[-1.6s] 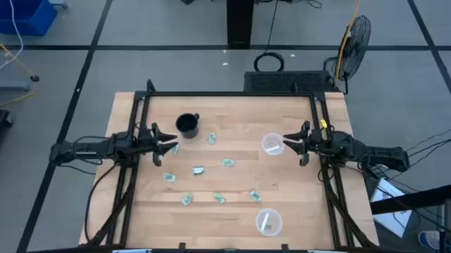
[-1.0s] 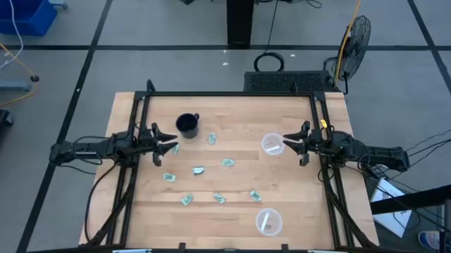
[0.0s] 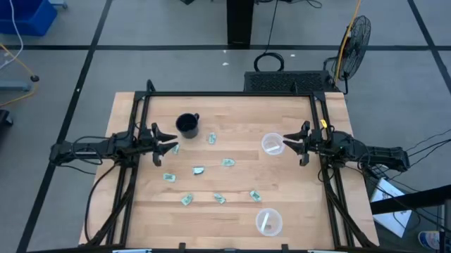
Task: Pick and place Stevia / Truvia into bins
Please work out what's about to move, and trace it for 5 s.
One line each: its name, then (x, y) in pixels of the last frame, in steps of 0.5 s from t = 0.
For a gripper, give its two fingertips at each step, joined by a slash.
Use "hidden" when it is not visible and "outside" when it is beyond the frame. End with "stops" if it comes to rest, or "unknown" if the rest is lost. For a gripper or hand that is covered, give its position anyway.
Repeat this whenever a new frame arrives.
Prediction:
robot's left gripper: (177, 137)/(178, 143) (177, 137)/(178, 143) (177, 137)/(178, 143) (177, 137)/(178, 143) (177, 137)/(178, 143) (177, 137)/(178, 143) (177, 137)/(178, 144) (173, 128)/(174, 135) (161, 107)/(164, 113) (176, 102)/(181, 108) (194, 121)/(197, 128)

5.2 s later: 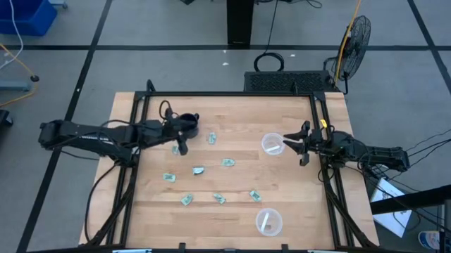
green sweetener packet: (175, 148) (175, 148) (175, 148) hidden (175, 148) (175, 148) (186, 149) (204, 149) (227, 149) (255, 146) (272, 145)
robot's left gripper: (196, 123)/(199, 129) (195, 120)/(199, 126) (194, 126)/(197, 132) (186, 143)/(188, 149) (171, 148)/(175, 151) (170, 146)/(174, 150) (170, 148)/(170, 148) (193, 154)/(193, 154) (235, 148)/(235, 148) (268, 146)/(268, 146) (266, 142)/(267, 145)
robot's right gripper: (282, 143)/(283, 138) (284, 136)/(284, 131) (254, 134)/(255, 130) (245, 136)/(246, 131) (236, 129)/(238, 125) (236, 126)/(238, 122) (236, 128)/(238, 123) (237, 133)/(239, 128) (266, 131)/(268, 127) (284, 113)/(288, 110) (284, 110)/(288, 107)

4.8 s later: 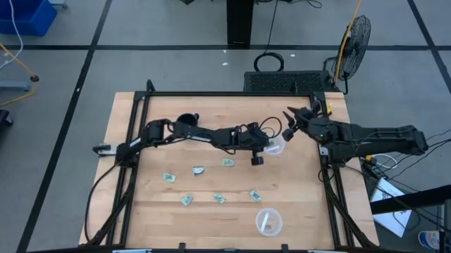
green sweetener packet: (255, 195) (255, 195) (255, 195) (255, 195) (254, 196) (258, 201) (268, 214) (268, 220) stops
robot's left gripper: (267, 144)/(267, 144) (261, 131)/(262, 137) (211, 115)/(212, 121) (183, 101)/(186, 108) (184, 104)/(187, 111) (184, 106)/(187, 113) (184, 109)/(187, 116) (185, 118)/(188, 125) (185, 115)/(188, 122) (175, 120)/(177, 127) (168, 125)/(171, 131)
robot's right gripper: (284, 111)/(288, 108) (281, 111)/(285, 107) (261, 156)/(260, 151) (257, 193)/(255, 188) (252, 195)/(250, 191) (254, 199)/(254, 198) (268, 212)/(268, 211) (267, 216)/(267, 215) (267, 217)/(266, 213) (256, 186)/(255, 182) (245, 162)/(245, 158)

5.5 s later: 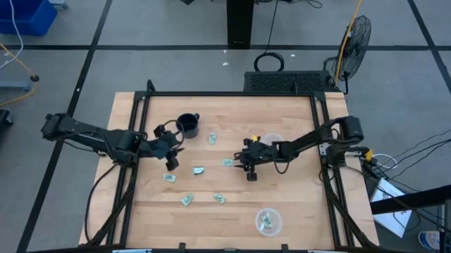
green sweetener packet: (228, 162) (228, 162) (234, 152) (261, 135) (274, 139) (271, 144) (271, 145) hidden hidden (271, 144) hidden
robot's left gripper: (182, 143)/(184, 148) (185, 142)/(187, 148) (185, 142)/(187, 148) (185, 142)/(187, 148) (184, 140)/(186, 145) (187, 139)/(189, 144) (188, 137)/(190, 143) (190, 136)/(192, 141) (211, 168)/(210, 174) (220, 188)/(218, 194) (221, 190)/(219, 195)
robot's right gripper: (234, 166)/(234, 160) (232, 162)/(232, 156) (235, 154)/(235, 154) (267, 137)/(267, 137) (279, 140)/(279, 140) (274, 146)/(274, 146) (273, 144)/(273, 143) (268, 144)/(269, 139) (250, 133)/(251, 128) (247, 138)/(248, 133) (246, 138)/(247, 133)

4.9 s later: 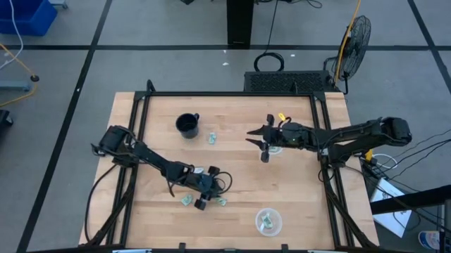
green sweetener packet: (221, 200) (221, 198) (221, 196) (224, 182) (232, 150) (234, 139) (235, 140) (234, 141) (234, 141) (245, 156) (269, 195)
robot's left gripper: (221, 191)/(219, 196) (220, 195)/(219, 198) (220, 197)/(218, 202) (224, 180)/(224, 180) (230, 146)/(230, 146) (231, 137)/(231, 137) (233, 140)/(233, 140) (233, 140)/(233, 140) (233, 140)/(233, 141) (228, 134)/(229, 141) (220, 131)/(223, 138)
robot's right gripper: (246, 138)/(247, 133) (246, 138)/(247, 133) (246, 139)/(247, 134) (248, 150)/(248, 144) (242, 143)/(243, 138) (240, 140)/(241, 136) (238, 142)/(238, 138) (236, 140)/(236, 139) (236, 140)/(236, 140) (248, 155)/(248, 154) (270, 195)/(270, 195)

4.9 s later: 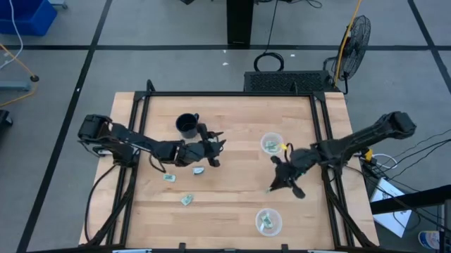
green sweetener packet: (268, 190) (269, 212) (268, 215) (268, 219) (267, 221) stops
green sweetener packet: hidden (212, 138) (212, 138) (212, 138) (212, 138) hidden hidden hidden (226, 150) (230, 156) (233, 160)
robot's left gripper: (223, 132)/(226, 140) (203, 113)/(209, 120) (198, 102)/(204, 109) (197, 101)/(204, 108) (208, 118)/(212, 125) (211, 137)/(213, 144) (212, 140)/(214, 146) (213, 141)/(214, 145) (222, 150)/(222, 150) (231, 163)/(230, 163) (231, 165)/(231, 165)
robot's right gripper: (270, 190)/(270, 190) (271, 211)/(271, 211) (271, 221)/(271, 221) (272, 220)/(272, 217) (262, 209)/(261, 205) (258, 161)/(259, 157) (257, 146)/(259, 143) (255, 139)/(256, 136) (252, 143)/(254, 140) (240, 165)/(239, 161) (238, 165)/(237, 161)

